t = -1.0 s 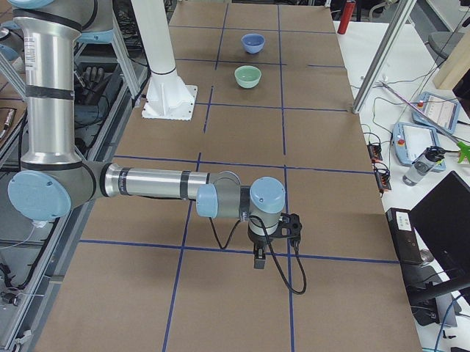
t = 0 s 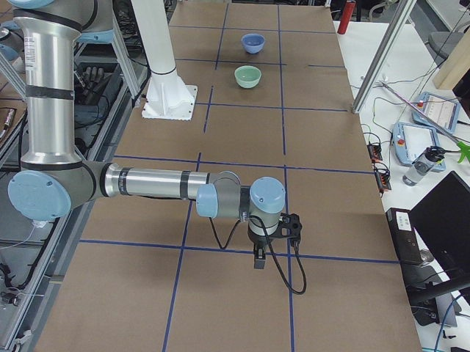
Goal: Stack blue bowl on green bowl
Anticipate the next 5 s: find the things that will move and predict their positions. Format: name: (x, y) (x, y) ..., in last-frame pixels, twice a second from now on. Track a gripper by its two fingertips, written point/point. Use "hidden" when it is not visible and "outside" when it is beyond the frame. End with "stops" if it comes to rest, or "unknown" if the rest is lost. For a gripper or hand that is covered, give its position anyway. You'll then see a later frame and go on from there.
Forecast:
blue bowl: (253, 43) (253, 43) (253, 43) (254, 42) (255, 41) (252, 49) (247, 64) (246, 71) stops
left gripper: outside outside (251, 36)/(251, 33) (253, 35)/(252, 32) (254, 34)/(254, 32) (251, 41)/(251, 40) (245, 55)/(244, 54) (242, 63)/(242, 61) (243, 65)/(243, 63) (247, 63)/(246, 60) (255, 38)/(254, 36)

